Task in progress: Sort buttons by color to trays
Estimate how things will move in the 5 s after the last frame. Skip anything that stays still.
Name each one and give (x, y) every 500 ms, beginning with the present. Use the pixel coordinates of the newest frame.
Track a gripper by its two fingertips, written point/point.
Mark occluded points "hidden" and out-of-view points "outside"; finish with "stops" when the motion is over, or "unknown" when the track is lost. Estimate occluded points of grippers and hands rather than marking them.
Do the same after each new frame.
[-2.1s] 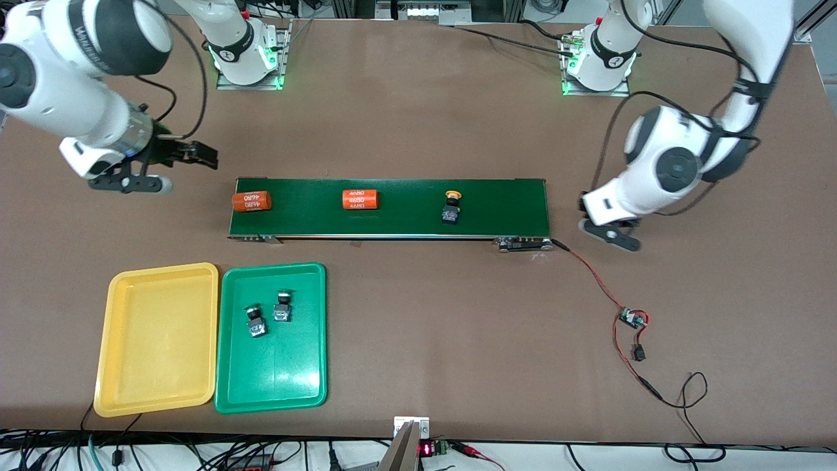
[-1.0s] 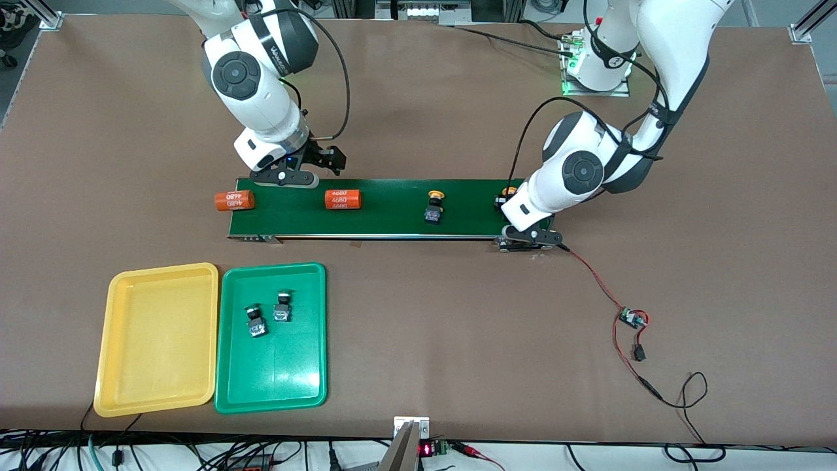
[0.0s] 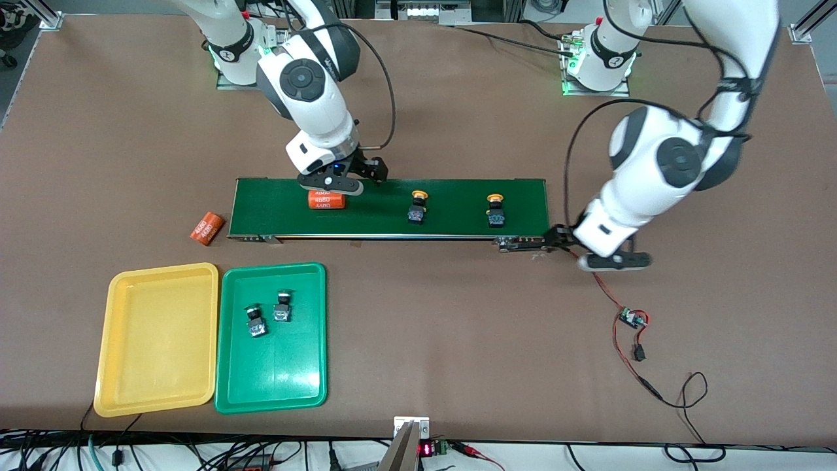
orange cylinder: (326, 199) (318, 199) (311, 199) (303, 199) (295, 199) hidden hidden (269, 198) (265, 198) (257, 198) (250, 198)
yellow-capped push button: (417, 207) (410, 207) (401, 207) (394, 207) (386, 207) hidden hidden (194, 284) (173, 297) (160, 308) (162, 312)
yellow-capped push button: (496, 211) (488, 211) (479, 211) (472, 211) (464, 211) (456, 211) (449, 211) (441, 211) (434, 210) (426, 209) (419, 209)
robot's left gripper: (550, 249)/(588, 248) (633, 253)/(673, 247) (680, 241)/(726, 237) (724, 216)/(779, 210) (729, 210)/(782, 205) (725, 202)/(778, 196) (729, 194)/(784, 190) stops
robot's right gripper: (341, 180)/(377, 185) (354, 189)/(389, 195) (349, 194)/(384, 199) (352, 197)/(388, 201) (356, 200)/(391, 204) (365, 210)/(389, 211) (347, 219)/(364, 220) (237, 269)/(255, 271) (159, 299)/(177, 298) (162, 314)/(178, 314) (145, 309)/(176, 309)

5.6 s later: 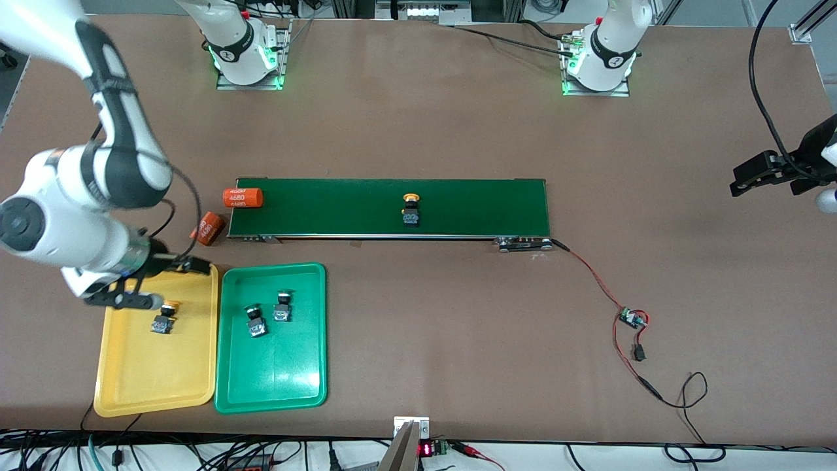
orange cylinder: (242, 198) (224, 200) (207, 203) (199, 191) (196, 170) (195, 155) (195, 143) (194, 136) (194, 131) (194, 123) (194, 117)
yellow-capped push button: (411, 209) (403, 209) (396, 209) (389, 209) (381, 209) (373, 209) (365, 209) hidden hidden (224, 280) (208, 295)
robot's right gripper: (172, 266)/(210, 270) (259, 213)/(296, 219) (315, 187)/(352, 191) (339, 187)/(376, 187) (344, 196)/(380, 197) (347, 200)/(382, 200) (347, 212)/(374, 213) (351, 216)/(366, 217) (334, 229)/(350, 229) (274, 259)/(292, 260) (179, 300)/(197, 298)

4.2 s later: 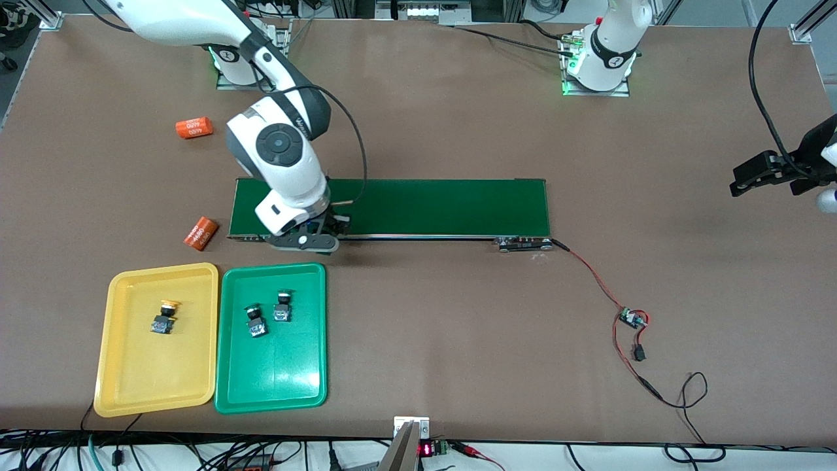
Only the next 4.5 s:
orange cylinder: (194, 127) (194, 119) (194, 115) (193, 111) stops
yellow-capped push button: hidden (224, 280) (194, 308) (194, 318) stops
robot's left gripper: (733, 191)/(789, 190) (722, 190)/(777, 190) (720, 189)/(775, 191) (713, 189)/(769, 191) (710, 188)/(765, 191) (710, 188)/(765, 191) (714, 189)/(770, 191) (716, 189)/(772, 191) stops
robot's right gripper: (315, 238)/(333, 239) (221, 278)/(239, 278) (176, 313)/(194, 312) (176, 319)/(193, 317) (165, 321)/(198, 318) (135, 302)/(175, 300) (84, 243)/(133, 242) (64, 183)/(117, 184) (76, 176)/(127, 177) (81, 179)/(132, 178)

